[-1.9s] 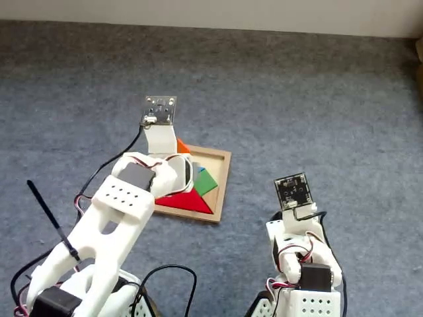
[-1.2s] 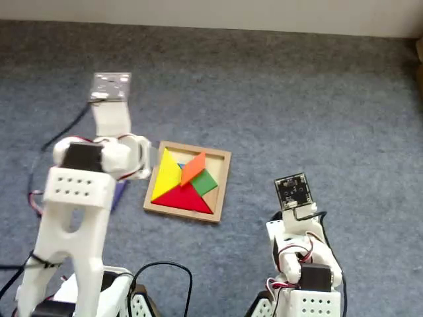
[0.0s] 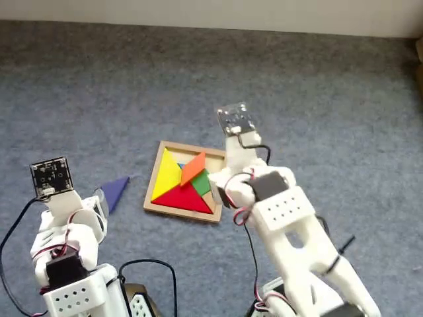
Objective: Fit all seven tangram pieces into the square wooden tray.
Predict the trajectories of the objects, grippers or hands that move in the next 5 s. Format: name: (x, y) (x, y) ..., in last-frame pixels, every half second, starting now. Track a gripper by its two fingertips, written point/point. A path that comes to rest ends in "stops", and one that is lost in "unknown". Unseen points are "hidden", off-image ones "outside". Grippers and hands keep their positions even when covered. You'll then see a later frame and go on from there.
orange parallelogram: (193, 169) (193, 169) (190, 168) (191, 166) (202, 162) (206, 164) (208, 165) (207, 167) (203, 171) stops
right gripper: (218, 180)/(234, 174) (185, 168)/(208, 165) (177, 170)/(198, 165) (180, 170)/(198, 164) (191, 162)/(210, 161) (198, 165)/(215, 160) (207, 167)/(218, 155) (211, 175)/(213, 158) (209, 181)/(209, 162) (207, 179)/(207, 162) (200, 174)/(213, 163)

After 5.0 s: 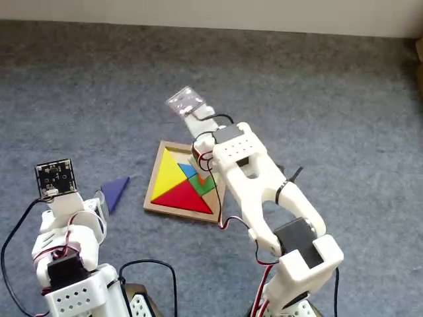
orange parallelogram: (203, 171) (203, 171) (202, 170) (206, 167) (206, 159) (201, 159) (204, 159) (211, 161) (204, 162) (192, 167) (188, 168)
square wooden tray: (188, 181) (188, 181) (188, 181) (188, 181) (188, 181) (188, 181) (187, 182) (187, 182) (185, 184) (181, 188) (180, 190)
large yellow triangle: (168, 176) (168, 176) (168, 176) (168, 176) (168, 176) (168, 176) (167, 176) (167, 176) (166, 177) (162, 182) (160, 184)
large red triangle: (184, 198) (184, 198) (184, 198) (184, 198) (184, 198) (184, 198) (183, 199) (183, 199) (181, 201) (176, 205) (174, 207)
green square: (203, 182) (203, 182) (203, 182) (203, 182) (203, 182) (203, 182) (202, 183) (202, 183) (201, 185) (197, 191) (196, 193)
small blue triangle: (189, 170) (189, 170) (189, 170) (189, 170) (189, 170) (189, 170) (189, 170) (189, 170) (188, 172) (184, 177) (182, 179)
small tan triangle: (211, 198) (211, 198) (211, 198) (211, 198) (211, 198) (211, 198) (211, 199) (211, 199) (209, 201) (204, 207) (202, 209)
right gripper: (200, 174)/(213, 163) (192, 173)/(208, 166) (188, 168)/(204, 164) (191, 164)/(208, 156) (197, 164)/(210, 151) (194, 166)/(204, 152) (195, 165)/(205, 151) (200, 164)/(210, 153) (199, 169)/(209, 158) (194, 169)/(203, 158) (195, 171)/(203, 160)

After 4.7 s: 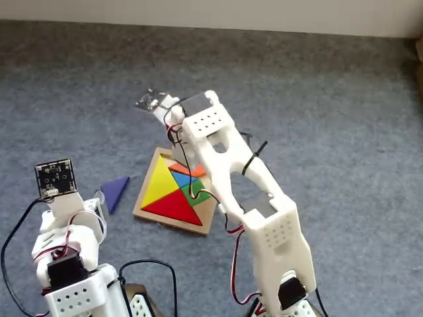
orange parallelogram: (188, 168) (188, 168) (188, 167) (186, 164) (182, 156) (177, 136) (177, 135) (177, 136) (180, 138) (192, 148) (194, 157)
square wooden tray: (180, 190) (180, 190) (180, 190) (180, 187) (178, 178) (170, 159) (169, 156) (169, 156) (169, 157) (172, 165) (174, 170)
large yellow triangle: (160, 184) (160, 184) (160, 184) (160, 182) (157, 176) (150, 155) (149, 153) (149, 153) (149, 154) (152, 157) (157, 160)
large red triangle: (174, 207) (174, 207) (174, 207) (175, 205) (174, 197) (166, 177) (165, 172) (165, 172) (165, 174) (163, 181) (164, 185)
green square: (196, 193) (196, 193) (196, 193) (196, 189) (194, 179) (185, 161) (184, 157) (184, 157) (184, 159) (186, 168) (188, 176)
small blue triangle: (182, 179) (182, 179) (182, 179) (181, 176) (178, 168) (170, 148) (169, 145) (169, 145) (170, 147) (175, 155) (179, 160)
small tan triangle: (202, 209) (202, 209) (202, 209) (203, 205) (203, 195) (193, 176) (192, 171) (192, 171) (192, 173) (190, 185) (189, 193)
right gripper: (192, 169)/(201, 158) (197, 172)/(204, 161) (203, 175)/(208, 163) (204, 175)/(209, 164) (201, 170)/(207, 160) (191, 154)/(199, 145) (186, 143)/(195, 135) (177, 135)/(187, 129) (168, 143)/(178, 136) (179, 152)/(188, 146) (200, 159)/(209, 155)

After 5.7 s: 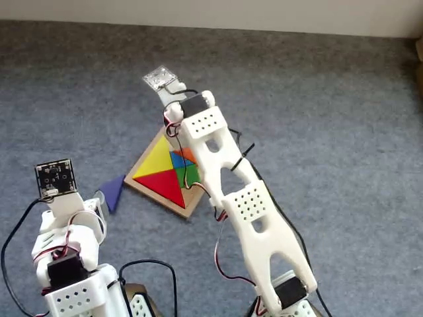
orange parallelogram: (192, 157) (196, 160) (211, 160) (220, 159) (223, 174) stops
square wooden tray: (174, 170) (175, 172) (187, 158) (199, 150) (204, 162) stops
large yellow triangle: (157, 160) (159, 160) (179, 140) (197, 130) (208, 141) (209, 141) (210, 141) hidden hidden hidden hidden
large red triangle: (164, 185) (161, 186) (167, 161) (179, 146) (186, 153) stops
green square: (188, 176) (186, 180) (190, 170) (197, 162) (198, 172) stops
small blue triangle: (179, 160) (180, 164) (195, 154) (208, 148) (213, 161) (215, 161) (215, 160) hidden hidden hidden hidden
small tan triangle: (189, 193) (184, 197) (178, 183) (180, 169) (180, 176) stops
right gripper: (180, 149)/(190, 143) (184, 152)/(194, 147) (212, 141)/(222, 139) (225, 140)/(235, 141) (232, 156)/(240, 156) (234, 156)/(242, 155) (236, 158)/(245, 155) (223, 184)/(232, 181) (215, 179)/(224, 174) (212, 181)/(221, 176) (211, 183)/(220, 178)

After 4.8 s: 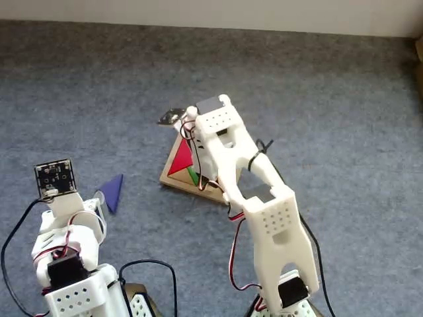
orange parallelogram: (225, 174) (225, 174) (217, 207) (208, 239) (201, 265) (201, 265) (201, 265) (201, 265) (200, 266) (195, 267) (188, 268)
large red triangle: (188, 153) (188, 153) (187, 157) (187, 161) stops
green square: (201, 172) (201, 172) (202, 175) (203, 178) (204, 181) (204, 181) (204, 181) (204, 181) (204, 181) hidden hidden
small tan triangle: (183, 176) (183, 176) (184, 181) (185, 185) (186, 188) (186, 188) (186, 188) (186, 188) (186, 188) hidden hidden
left gripper: (81, 201)/(100, 191) (81, 201)/(100, 191) (81, 201)/(100, 191) (81, 201)/(100, 191) (80, 201)/(101, 190) (98, 202)/(136, 199) (138, 216)/(179, 228) (178, 237)/(207, 254) (191, 253)/(213, 267) (187, 242)/(207, 257) (180, 226)/(200, 242)
right gripper: (211, 184)/(219, 179) (211, 181)/(220, 176) (214, 172)/(223, 166) (217, 164)/(225, 157) (221, 152)/(230, 144) (252, 157)/(264, 150) (288, 186)/(301, 182) (305, 206)/(318, 205) (309, 209)/(323, 209) stops

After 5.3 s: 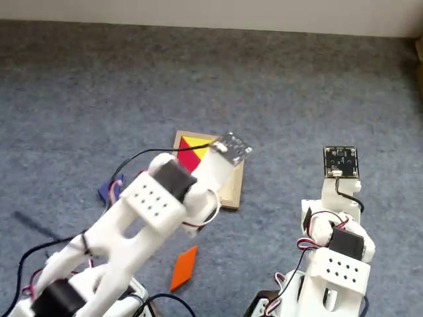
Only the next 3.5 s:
orange parallelogram: (184, 268) (184, 268) (184, 268) (184, 268) (184, 270) (186, 271) (192, 272) (200, 264)
left gripper: (176, 216)/(195, 232) (165, 232)/(191, 244) (169, 243)/(198, 252) (174, 253)/(206, 260) (176, 263)/(203, 269) (179, 265)/(199, 271) (184, 265)/(201, 272) (192, 257)/(210, 263)

